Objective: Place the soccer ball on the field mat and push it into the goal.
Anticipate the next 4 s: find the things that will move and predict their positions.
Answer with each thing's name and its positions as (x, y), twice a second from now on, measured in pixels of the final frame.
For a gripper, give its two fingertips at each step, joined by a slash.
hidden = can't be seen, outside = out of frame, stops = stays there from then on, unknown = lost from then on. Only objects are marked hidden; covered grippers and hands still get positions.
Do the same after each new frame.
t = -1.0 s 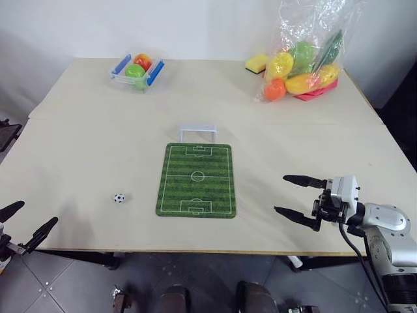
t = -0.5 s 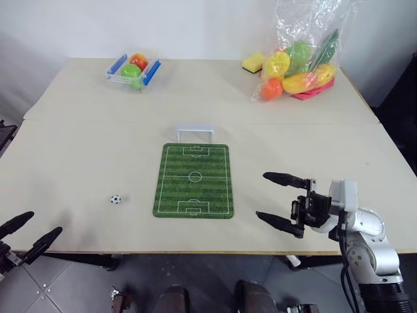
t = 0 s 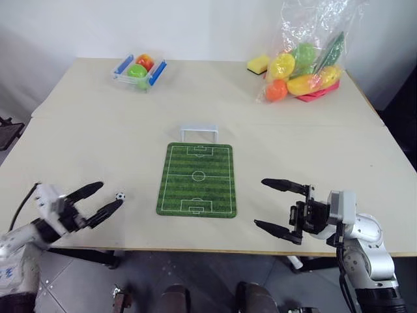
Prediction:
small black and white soccer ball: (120, 196) (115, 200) (164, 193) (188, 204) (191, 206) (190, 206) (190, 206) (189, 206) hidden
left gripper: (103, 183)/(123, 201) (121, 192)/(130, 200) (171, 186)/(175, 197) (197, 198)/(199, 209) (201, 197)/(204, 215) (202, 189)/(204, 210) (166, 199)/(167, 211) (194, 216)/(195, 220) (203, 175)/(205, 177)
right gripper: (261, 181)/(254, 221) (264, 185)/(254, 223) (282, 191)/(273, 229) (287, 193)/(278, 231) (286, 190)/(276, 227) (283, 191)/(273, 228) (287, 191)/(278, 228) (278, 195)/(271, 233) (281, 189)/(270, 223)

